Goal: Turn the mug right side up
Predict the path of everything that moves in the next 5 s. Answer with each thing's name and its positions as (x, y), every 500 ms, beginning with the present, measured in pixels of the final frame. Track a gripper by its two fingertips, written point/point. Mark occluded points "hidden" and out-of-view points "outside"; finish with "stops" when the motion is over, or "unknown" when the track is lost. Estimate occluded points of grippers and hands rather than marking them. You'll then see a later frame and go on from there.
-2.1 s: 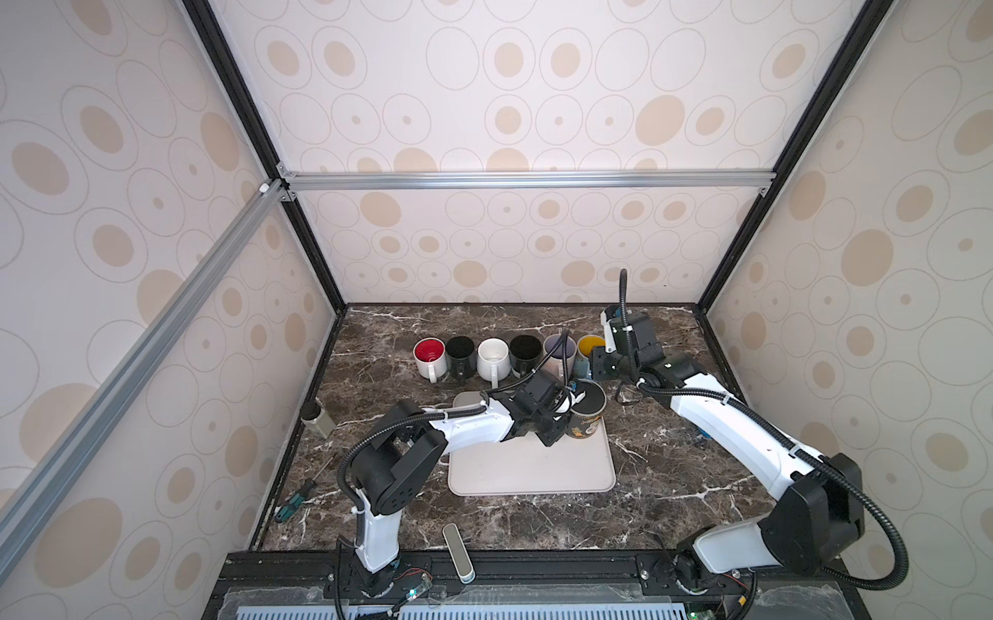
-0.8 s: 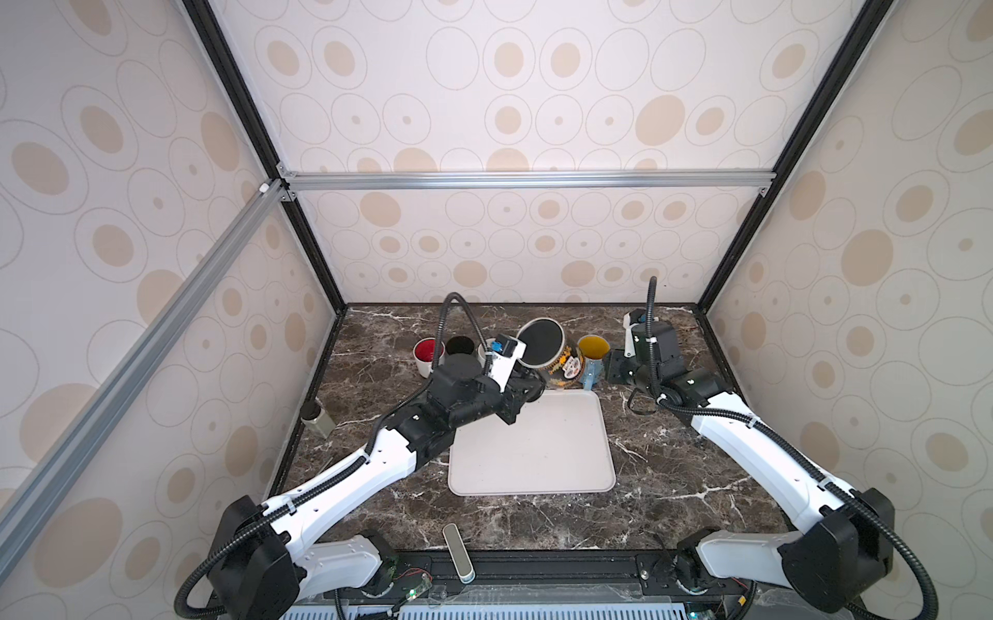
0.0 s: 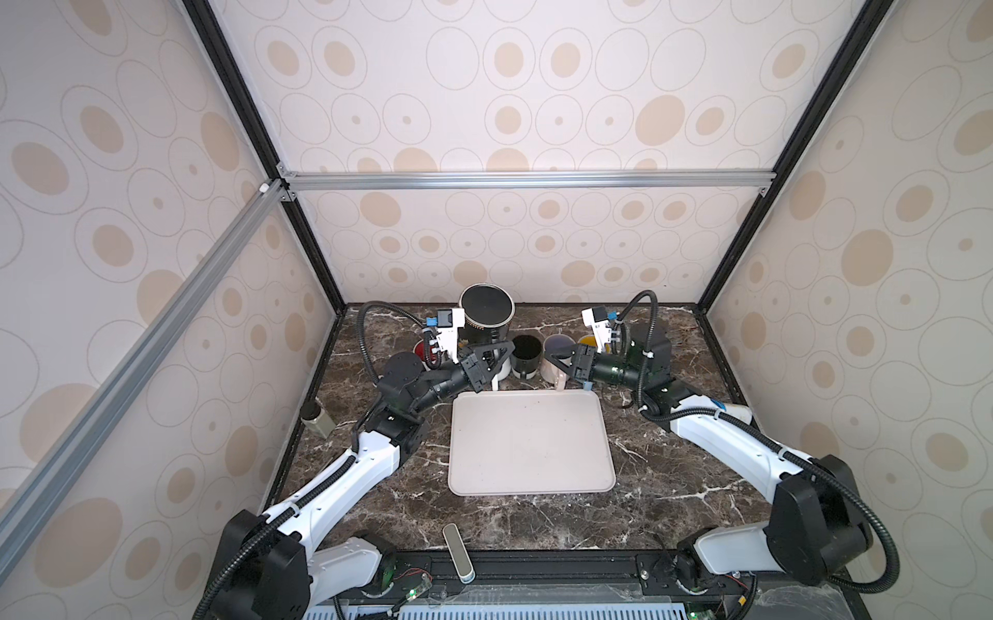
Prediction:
black skull-pattern mug with red interior: (486, 316) (517, 350) (549, 383) (551, 402) stops
robot's left gripper: (512, 346)/(513, 347) (551, 382)/(553, 382) (567, 417)/(568, 418) (568, 429)/(569, 429) (568, 433)/(570, 432) (560, 427)/(568, 427) (532, 421)/(559, 424) (529, 401)/(559, 409) (528, 413)/(551, 420) (535, 415)/(549, 420) (538, 419)/(543, 421)
robot's right gripper: (545, 355)/(549, 356) (566, 364)/(571, 365) (585, 388)/(592, 390) (592, 395)/(599, 397) stops

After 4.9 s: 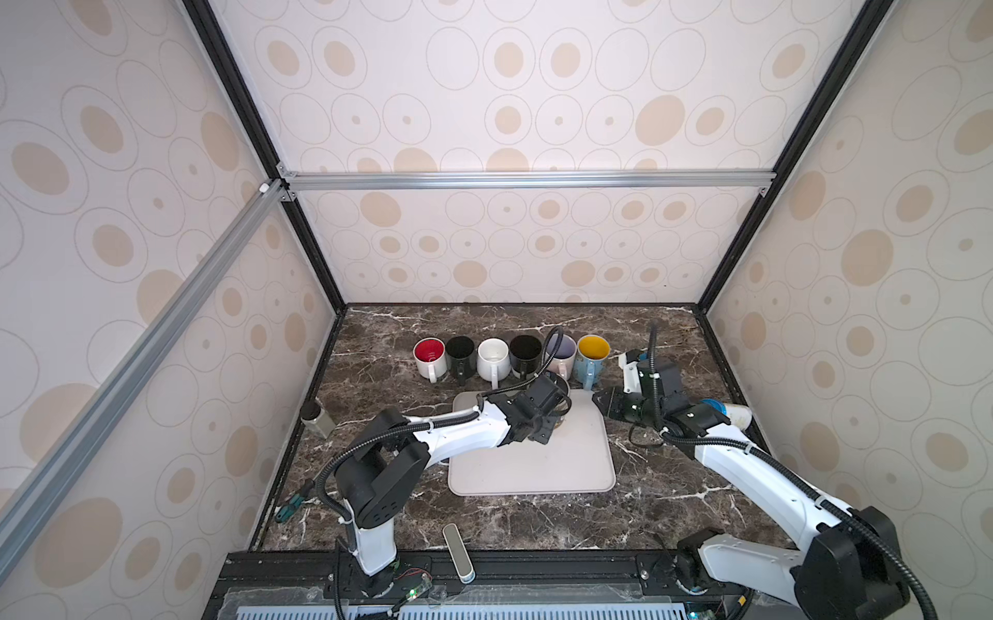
black skull-pattern mug with red interior: (548, 400) (548, 400) (546, 389) (520, 347) (534, 349) (537, 349) (536, 343) (537, 335) (555, 326) (573, 317) (607, 316)
robot's left gripper: (537, 418)/(544, 421) (537, 418)/(542, 420) (531, 411)/(537, 413) (516, 379)/(520, 378) (526, 380)/(528, 379) (530, 379)/(531, 379) (531, 375)/(532, 375) (530, 369)/(531, 368) (516, 369)/(536, 369) (490, 379)/(519, 378) (487, 386)/(516, 387)
robot's right gripper: (594, 397)/(601, 398) (595, 399)/(602, 401) (595, 409)/(601, 411) (576, 408)/(580, 410) (560, 395)/(561, 398) (552, 388)/(551, 390) (541, 376)/(540, 378) (537, 368)/(536, 369) (532, 361)/(532, 363) (555, 347)/(558, 349) (617, 340)/(623, 340)

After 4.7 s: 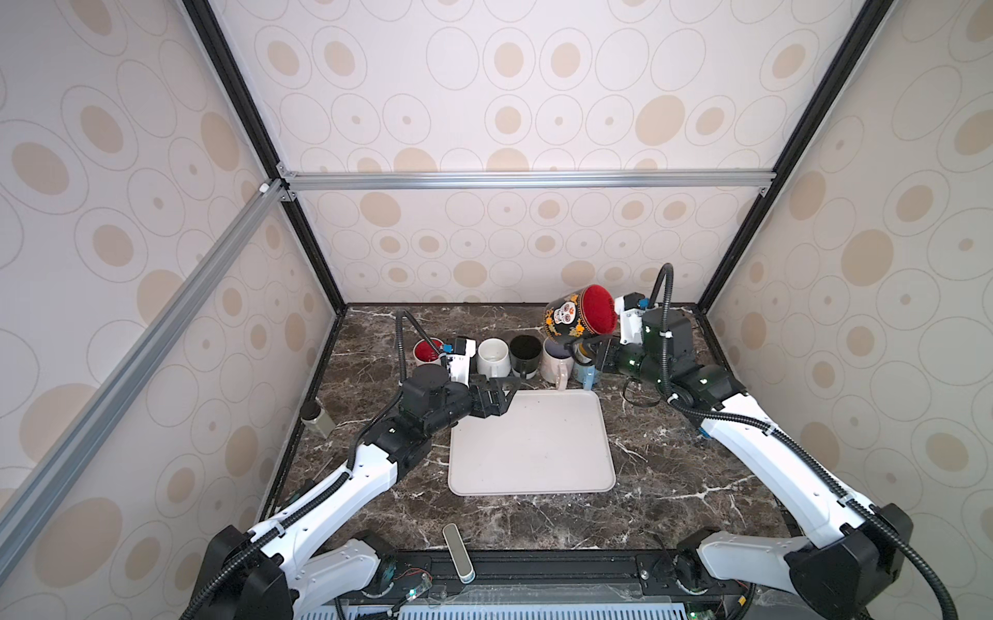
black skull-pattern mug with red interior: (580, 313) (625, 318) (657, 326) (640, 342) (630, 351) stops
robot's left gripper: (489, 379)/(518, 381) (485, 385)/(514, 387) (479, 385)/(509, 385) (468, 388)/(497, 385) (441, 386)/(470, 375) (443, 387)/(472, 376) (443, 389)/(472, 378) (432, 389)/(463, 377) (401, 387)/(439, 376) (392, 381)/(435, 377) (364, 408)/(406, 400)
robot's right gripper: (584, 342)/(588, 343) (635, 340)/(641, 340) (658, 348)/(664, 348) (639, 367)/(644, 368) (628, 369)/(634, 370) (626, 374)/(631, 374) (621, 370)/(631, 371) (620, 353)/(636, 355) (606, 372)/(635, 375) (586, 386)/(620, 386) (590, 391)/(625, 387)

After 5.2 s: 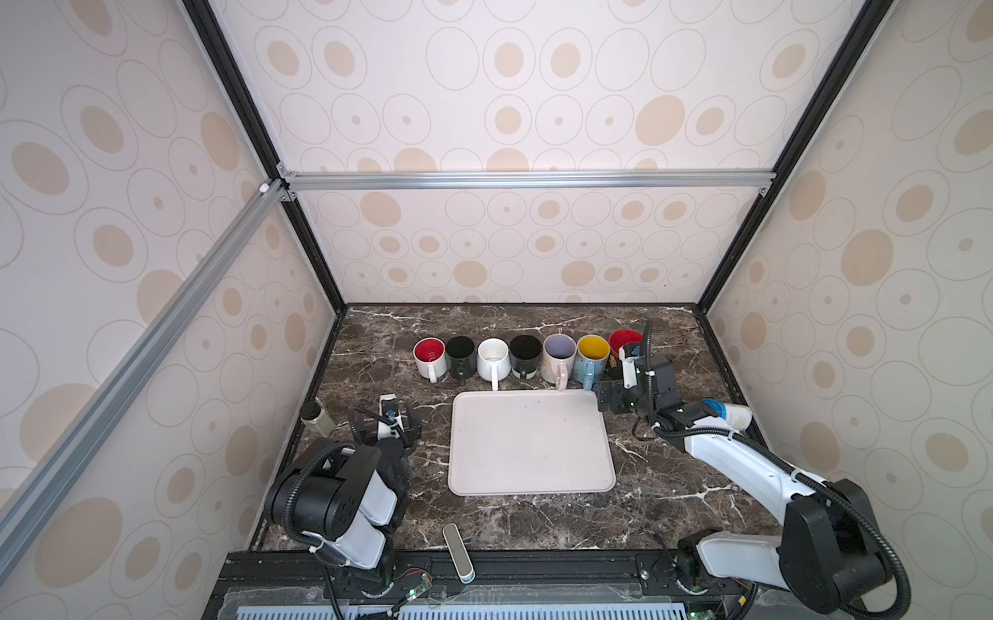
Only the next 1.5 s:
robot's left gripper: (366, 409)/(407, 403) (370, 387)/(410, 382) stops
robot's right gripper: (596, 387)/(632, 384) (618, 374)/(657, 369) (630, 398)/(666, 398) (629, 388)/(665, 388)

